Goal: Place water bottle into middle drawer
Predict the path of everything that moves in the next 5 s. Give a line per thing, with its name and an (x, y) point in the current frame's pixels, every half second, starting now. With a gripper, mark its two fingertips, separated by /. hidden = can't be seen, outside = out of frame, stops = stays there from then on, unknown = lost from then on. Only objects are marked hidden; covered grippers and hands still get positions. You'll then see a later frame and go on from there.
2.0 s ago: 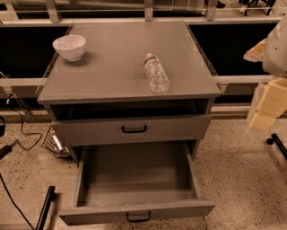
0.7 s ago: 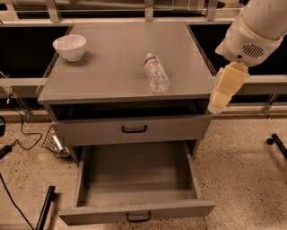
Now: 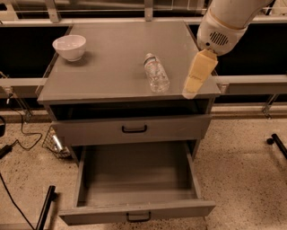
robot gripper with yellow fingers: (188, 96)/(201, 46) (168, 87)/(187, 42) (151, 80)/(178, 37) (150, 78)/(181, 37) (147, 75)/(185, 38) (139, 72)/(186, 42) (131, 70)/(180, 44) (130, 68)/(180, 47) (128, 65)/(181, 51) (128, 70)/(180, 58) (128, 75)/(178, 64)

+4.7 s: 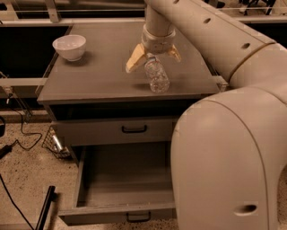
clear plastic water bottle: (157, 74) (157, 74) (157, 74) (155, 74) (155, 72) (156, 71) (156, 69) (165, 63) (176, 67) (178, 84) (180, 91)
robot gripper with yellow fingers: (128, 71)/(179, 61) (127, 77)/(177, 66) (131, 83)/(173, 74) (139, 83)/(167, 75) (143, 82)/(166, 73) (145, 81)/(166, 71) (148, 79)/(167, 68) (157, 74)/(177, 61) (169, 80)/(186, 65) (172, 99)/(187, 80) (174, 105)/(188, 86)

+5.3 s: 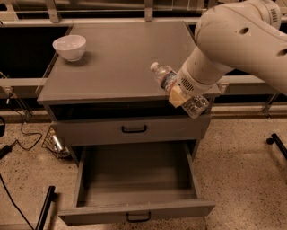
clear plastic water bottle: (180, 91) (181, 100) (177, 113) (170, 127) (164, 141) (160, 152) (159, 152) (151, 156) (142, 162) (140, 166) (139, 169)
robot gripper with yellow fingers: (174, 106)/(188, 86) (176, 116)/(190, 94) (174, 128)/(186, 106) (168, 141)/(179, 119) (163, 155)/(173, 133) (160, 166)/(168, 140) (159, 165)/(167, 140) (152, 169)/(156, 144) (145, 174)/(146, 150) (143, 177)/(143, 154) (143, 180)/(141, 158)

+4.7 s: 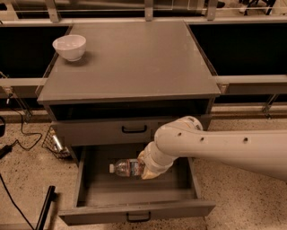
clear plastic water bottle: (140, 167) (139, 170) (139, 173) (138, 176) (137, 179) (142, 182) (144, 185) (145, 184) (145, 184) stops
robot gripper with yellow fingers: (143, 178)/(142, 155) (143, 180)/(141, 159) (143, 183)/(141, 162) (142, 185)/(140, 165) (141, 188)/(139, 169) (145, 189)/(144, 172) (148, 191)/(146, 175) stops

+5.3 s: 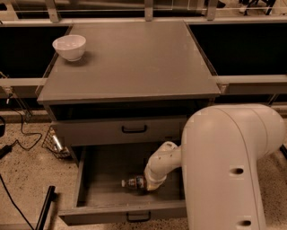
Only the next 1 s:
robot gripper with yellow fingers: (148, 190)/(146, 173) (151, 194)/(146, 168) (155, 200)/(145, 162)

